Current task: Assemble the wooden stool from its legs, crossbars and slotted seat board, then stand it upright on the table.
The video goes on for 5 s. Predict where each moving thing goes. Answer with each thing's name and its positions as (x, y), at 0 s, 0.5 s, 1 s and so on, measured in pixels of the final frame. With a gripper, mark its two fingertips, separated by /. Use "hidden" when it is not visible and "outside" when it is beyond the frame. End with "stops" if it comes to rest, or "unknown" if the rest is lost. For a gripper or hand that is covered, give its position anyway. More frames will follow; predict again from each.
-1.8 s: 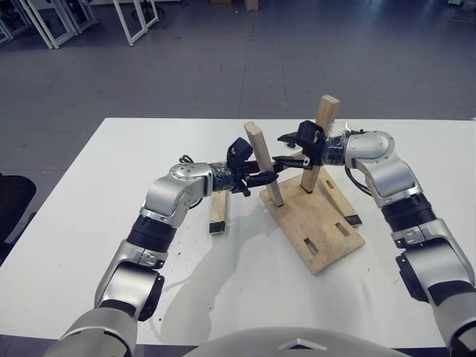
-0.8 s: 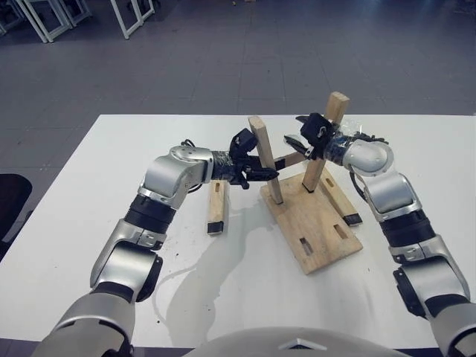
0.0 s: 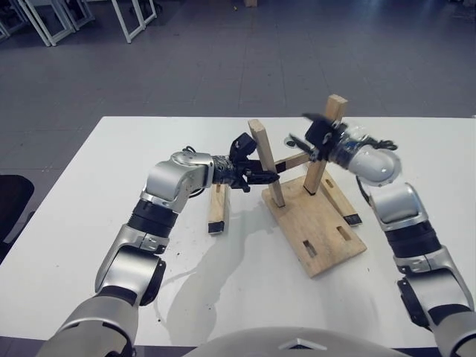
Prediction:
slotted wooden seat board: (313, 225) (309, 219) (308, 219) (305, 221) (304, 226) (303, 228) (303, 228) (295, 201) (290, 194) stops
wooden stool leg: (267, 164) (264, 159) (263, 159) (261, 160) (257, 166) (256, 167) (256, 169) (261, 137) (260, 128) stops
wooden stool leg: (324, 146) (321, 141) (321, 141) (318, 140) (315, 146) (315, 147) (313, 148) (318, 130) (319, 126) stops
wooden crossbar with black ends: (292, 161) (293, 156) (293, 156) (291, 157) (288, 162) (287, 163) (287, 164) (290, 139) (289, 133) stops
wooden crossbar with black ends: hidden hidden hidden (161, 199) (161, 199) (161, 199) (161, 199) (161, 199) (161, 199) (162, 199) (165, 152)
left gripper: (273, 165)/(280, 177) (260, 171)/(269, 182) (237, 170)/(246, 177) (239, 152)/(252, 158) (225, 155)/(243, 159) (165, 90)/(180, 89) (154, 87)/(167, 85) (132, 154)/(146, 155) (143, 195)/(159, 196) (152, 206)/(168, 206) (155, 165)/(170, 166)
right gripper: (289, 135)/(302, 115) (382, 71)/(411, 57) (358, 144)/(375, 135) (328, 145)/(337, 131) (329, 137)/(344, 131) (330, 195)/(341, 183) (329, 230)/(338, 213) (315, 209)/(328, 204) (304, 198)/(319, 194) (304, 179)/(320, 174) (304, 137)/(318, 135)

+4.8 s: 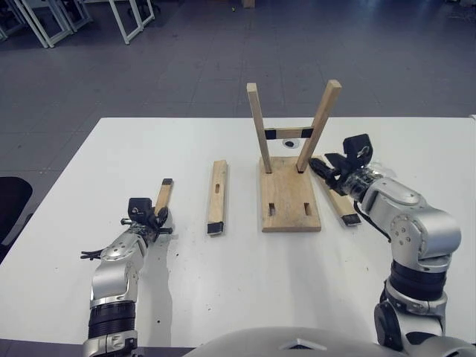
wooden stool leg: (335, 191) (335, 191) (335, 191) (335, 191) (335, 191) (335, 191) (335, 190) (335, 189) (346, 189) (353, 188) (353, 188)
wooden crossbar with black ends: (163, 199) (168, 80) (209, 92) (250, 103) (293, 121) (338, 149) (355, 157) (350, 160) (357, 163) (363, 160) (363, 161)
left gripper: (154, 208)/(166, 208) (156, 100)/(176, 103) (192, 108)/(209, 116) (228, 115)/(243, 129) (244, 128)/(257, 144) (228, 147)/(242, 163) (222, 155)/(236, 170) stops
right gripper: (309, 159)/(325, 154) (297, 104)/(308, 106) (292, 97)/(303, 98) (287, 90)/(299, 90) (301, 100)/(313, 97) (343, 135)/(354, 129) (358, 145)/(369, 138) (353, 148)/(363, 142) (357, 152)/(367, 144) (371, 128)/(384, 123) (365, 113)/(380, 111)

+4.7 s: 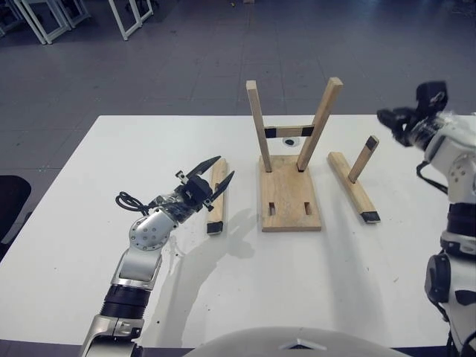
wooden stool leg: (353, 188) (353, 188) (352, 188) (351, 188) (369, 144) (379, 65) (286, 58) (238, 95) (234, 107) (227, 129) (245, 166)
wooden crossbar with black ends: (363, 159) (363, 161) (359, 162) (356, 162) (388, 114) (423, 31) (344, 20) (305, 51) (292, 58) (281, 108) (288, 164)
left gripper: (221, 155)/(234, 170) (219, 158)/(233, 173) (219, 161)/(232, 175) (218, 164)/(231, 178) (215, 154)/(230, 165) (219, 134)/(234, 138) (256, 118)/(265, 118) (265, 116)/(276, 117) (260, 119)/(270, 120) (242, 139)/(258, 152) (253, 170)/(263, 186)
right gripper: (377, 113)/(393, 109) (357, 114)/(372, 112) (352, 152)/(372, 150) (349, 188)/(371, 186) (364, 166)/(386, 165) (376, 105)/(399, 106) (317, 120)/(332, 113) (290, 158)/(302, 145) (287, 168)/(297, 153) (297, 213)/(306, 193) (294, 214)/(300, 191)

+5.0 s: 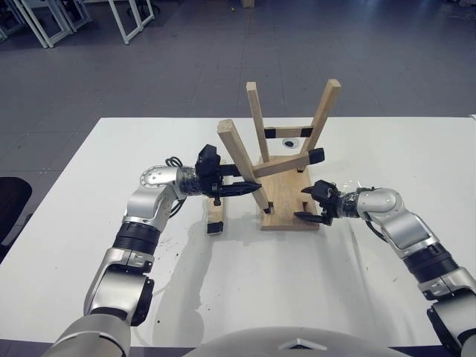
slotted wooden seat board: (288, 193) (288, 193) (288, 194) (289, 194) (291, 192) (288, 193) (287, 193) (291, 190) (300, 179) (306, 170) (306, 170)
wooden stool leg: (260, 128) (260, 128) (259, 128) (259, 129) (257, 129) (252, 129) (251, 129) (251, 129) (260, 121) (273, 111) (273, 111)
wooden stool leg: (318, 126) (318, 126) (317, 126) (316, 126) (314, 123) (309, 123) (309, 122) (307, 115) (312, 104) (322, 100) (322, 100)
wooden crossbar with black ends: (289, 132) (289, 132) (288, 133) (288, 133) (285, 132) (281, 132) (280, 132) (279, 128) (286, 118) (298, 111) (298, 111)
wooden stool leg: (245, 166) (247, 168) (250, 171) (257, 177) (268, 179) (265, 182) (266, 184) (265, 180) (280, 165) (303, 155) (303, 155)
wooden crossbar with black ends: (288, 164) (287, 163) (289, 166) (296, 176) (306, 180) (304, 182) (305, 183) (307, 177) (319, 161) (336, 151) (336, 151)
left gripper: (253, 170)/(263, 186) (254, 172)/(264, 185) (256, 173)/(265, 188) (263, 180)/(270, 196) (273, 183)/(279, 198) (271, 185)/(276, 202) (261, 80)/(269, 88) (269, 54)/(279, 61) (275, 97)/(287, 109) (239, 78)/(254, 87) (217, 175)/(233, 178)
right gripper: (294, 214)/(300, 191) (294, 214)/(300, 191) (295, 216)/(301, 192) (311, 219)/(322, 198) (330, 218)/(345, 199) (327, 218)/(343, 201) (326, 222)/(341, 204) (325, 225)/(341, 208) (325, 226)/(341, 210) (329, 214)/(346, 201) (342, 186)/(361, 181)

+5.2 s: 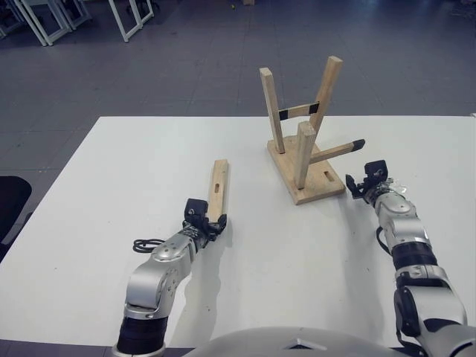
slotted wooden seat board: (306, 170) (292, 170) (279, 170) stops
wooden stool leg: (273, 111) (270, 107) (266, 103) (266, 103) (266, 103) (266, 103) (266, 103) (266, 103) (266, 103) (266, 102) (270, 101)
wooden stool leg: (322, 100) (320, 105) (319, 109) stops
wooden stool leg: (303, 155) (275, 149) (246, 144) (240, 143) (240, 143) (240, 143) (240, 143) (240, 143) (240, 143) (241, 142) (242, 137)
wooden stool leg: (218, 197) (196, 126) (173, 55) (309, 67) (353, 104) (342, 110) (336, 124) (329, 138) (323, 150) (316, 153) (311, 153)
wooden crossbar with black ends: (336, 151) (307, 152) (278, 153) (272, 153) (272, 153) (272, 153) (272, 153) (272, 153) (272, 153) (272, 153) (273, 149)
left gripper: (209, 213)/(225, 215) (187, 158)/(205, 157) (164, 103)/(185, 99) (250, 129)/(268, 144) (257, 158)/(270, 183) (265, 152)/(266, 181) (249, 150)/(254, 175) (233, 149)/(241, 169) (220, 149)/(231, 164) (227, 150)/(237, 165) (255, 135)/(267, 154)
right gripper: (347, 175)/(367, 173) (341, 144)/(358, 142) (335, 113)/(349, 111) (288, 130)/(288, 119) (292, 147)/(279, 132) (290, 142)/(283, 132) (294, 151)/(292, 139) (298, 160)/(301, 147) (300, 168)/(308, 154) (295, 172)/(304, 158) (291, 172)/(300, 157)

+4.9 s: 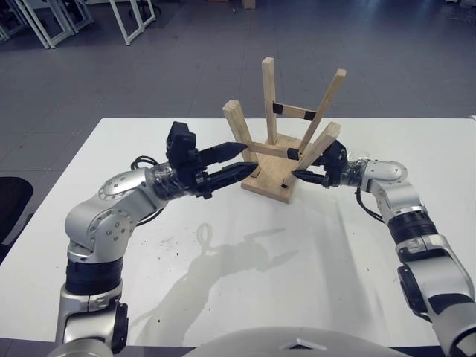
slotted wooden seat board: (277, 167) (276, 163) (275, 160) (276, 160) (276, 160) (276, 176) (275, 193) (275, 206) (273, 203) (272, 204) (271, 219)
wooden stool leg: (270, 102) (271, 97) (271, 95) (272, 96) (273, 96) (270, 109) (267, 122) (264, 132) (261, 130) (264, 132) (292, 147)
wooden stool leg: (321, 112) (320, 109) (319, 107) (319, 107) (320, 107) (322, 120) (324, 132) (325, 141) (322, 138) (322, 144) (335, 186)
wooden crossbar with black ends: (294, 112) (295, 108) (295, 106) (295, 106) (295, 106) (294, 119) (294, 133) (293, 143) (290, 141) (291, 144) (309, 166)
wooden stool leg: (242, 138) (242, 132) (241, 130) (241, 129) (240, 129) (238, 149) (235, 170) (234, 185) (234, 183) (232, 179) (224, 171)
wooden stool leg: (312, 154) (306, 150) (299, 146) (297, 146) (294, 146) (302, 168) (309, 190) (315, 207) (315, 203) (304, 203) (248, 220)
wooden crossbar with black ends: (273, 150) (271, 144) (270, 141) (270, 144) (268, 144) (270, 165) (272, 186) (273, 202) (272, 198) (266, 196) (239, 198)
left gripper: (248, 146)/(259, 164) (285, 91)/(300, 116) (281, 104)/(295, 123) (278, 131)/(286, 145) (265, 131)/(276, 144) (230, 129)/(246, 140) (195, 127)/(216, 137) (169, 127)/(194, 136) (175, 132)/(199, 140) (177, 137)/(199, 145) (159, 142)/(180, 147)
right gripper: (292, 173)/(301, 158) (288, 167)/(295, 152) (283, 164)/(291, 149) (282, 163)/(290, 149) (285, 163)/(292, 148) (305, 180)/(314, 162) (326, 196)/(335, 177) (337, 204)/(347, 183) (308, 180)/(318, 156) (279, 166)/(290, 139) (254, 187)/(265, 158)

